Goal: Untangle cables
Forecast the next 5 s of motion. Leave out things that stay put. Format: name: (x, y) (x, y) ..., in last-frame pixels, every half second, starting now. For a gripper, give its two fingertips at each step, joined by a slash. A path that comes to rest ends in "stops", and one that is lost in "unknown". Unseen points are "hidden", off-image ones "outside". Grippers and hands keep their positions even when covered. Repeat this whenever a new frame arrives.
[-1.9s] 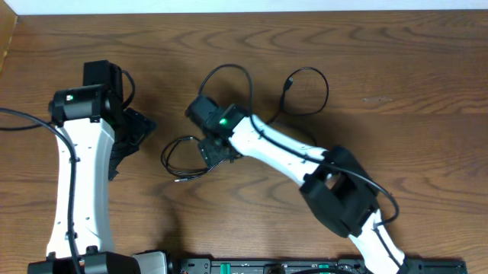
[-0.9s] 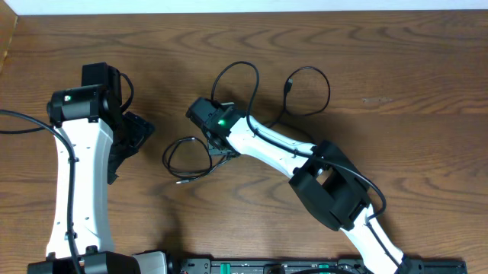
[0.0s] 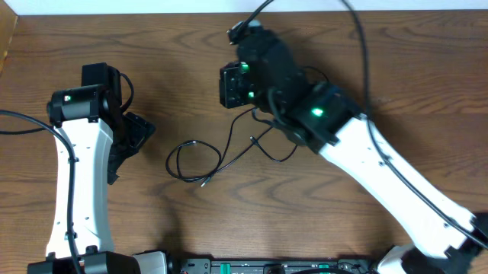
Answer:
long black USB cable: (253, 119) (253, 119) (253, 119) (254, 120) (258, 117) (249, 115) (242, 141) (241, 146) stops
short black cable: (236, 148) (236, 148) (236, 148) (236, 148) (244, 149) (245, 144) (247, 142) (248, 142) stops
robot's left gripper: (115, 174)/(142, 140) (128, 175)/(156, 145) (135, 179)/(163, 149) (136, 177)/(163, 147) (136, 176)/(163, 146) (184, 146)/(207, 125) (196, 151)/(224, 135) (203, 144)/(231, 129) (224, 152)/(248, 143) (243, 153)/(255, 149) (241, 152)/(250, 149)
robot's right gripper: (224, 72)/(224, 72) (230, 105)/(254, 101) (234, 151)/(249, 150) (236, 151)/(247, 152) (244, 138)/(244, 138) (226, 90)/(226, 90) (278, 41)/(278, 41) (275, 64)/(319, 64) (328, 64)/(374, 74) (357, 74)/(401, 90) (356, 81)/(401, 95)

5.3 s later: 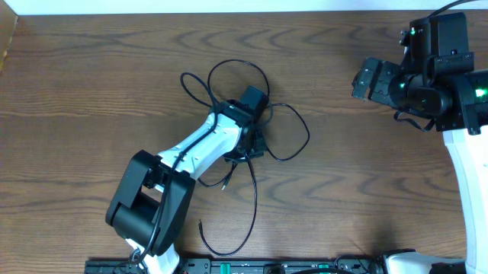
long black USB cable: (241, 146) (241, 146) (243, 145) (255, 132) (274, 112) (276, 97) (275, 93) (278, 98) (280, 103) (276, 104) (274, 97)
robot's left gripper: (245, 157)/(255, 154) (240, 162)/(250, 159) (249, 159)/(251, 159) (268, 114)/(270, 113) (278, 94)/(279, 94) (264, 44)/(264, 43) (240, 21)/(239, 20) (255, 31)/(254, 29) (257, 35)/(257, 34) (257, 35)/(255, 32) (234, 76)/(236, 49)
robot's right gripper: (356, 81)/(401, 95) (356, 82)/(401, 95) (356, 82)/(401, 95) (335, 89)/(375, 101) (308, 73)/(341, 84) (268, 74)/(293, 71) (231, 94)/(248, 73) (214, 90)/(225, 75) (223, 82)/(230, 75) (229, 77)/(229, 77) (278, 63)/(278, 63)

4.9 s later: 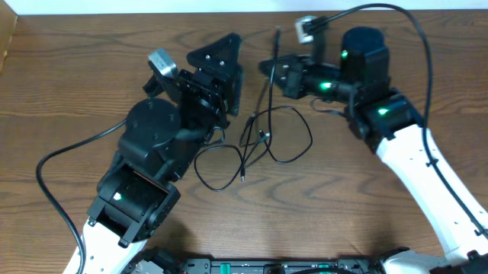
long black USB cable: (265, 107) (338, 76) (428, 88) (471, 120) (485, 136) (476, 122) (476, 120) (479, 122) (468, 120) (457, 119) (450, 118)
robot's left gripper: (238, 67)/(237, 40) (216, 125)/(235, 103) (207, 156)/(230, 135) (205, 162)/(228, 142) stops
robot's right gripper: (265, 66)/(265, 66) (342, 24)/(342, 24) outside outside outside outside outside outside outside (472, 102)/outside outside

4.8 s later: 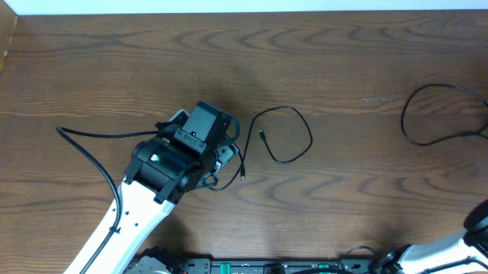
long black USB cable: (450, 118) (450, 118) (450, 118) (450, 118) (451, 118) (455, 119) (446, 108) (428, 100) (425, 97) (426, 95) (427, 93)
robot's right gripper: outside outside outside outside outside outside (485, 109)/(485, 109) (432, 86)/(432, 86) (406, 64)/(428, 86) (448, 65)/(472, 88) (448, 108)/(468, 125)

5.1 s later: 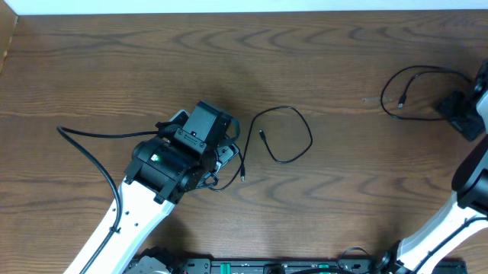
long black USB cable: (427, 92) (427, 92) (431, 88) (449, 72) (465, 63) (465, 71) (468, 99) (461, 120) (461, 131) stops
robot's right gripper: (447, 114)/(468, 133) (456, 101)/(475, 119) (471, 111)/(471, 111) outside outside outside outside outside outside (485, 68)/outside (438, 104)/(459, 118)

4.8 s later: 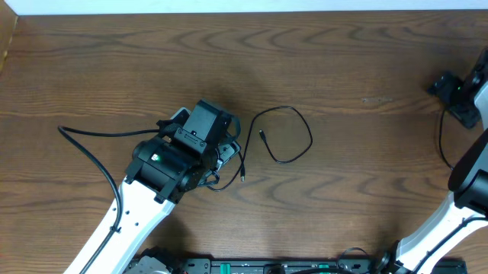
long black USB cable: (461, 131) (461, 131) (470, 129) (473, 132) (474, 133) (473, 133) (470, 118) (465, 123) (465, 130) (465, 138) (464, 145)
white cable: hidden hidden hidden (478, 81) (478, 82) (478, 83) (453, 50) (419, 46) (416, 52) (413, 58) (411, 61)
robot's right gripper: (436, 93)/(464, 117) (443, 111)/(451, 116) outside outside outside outside outside outside outside outside outside

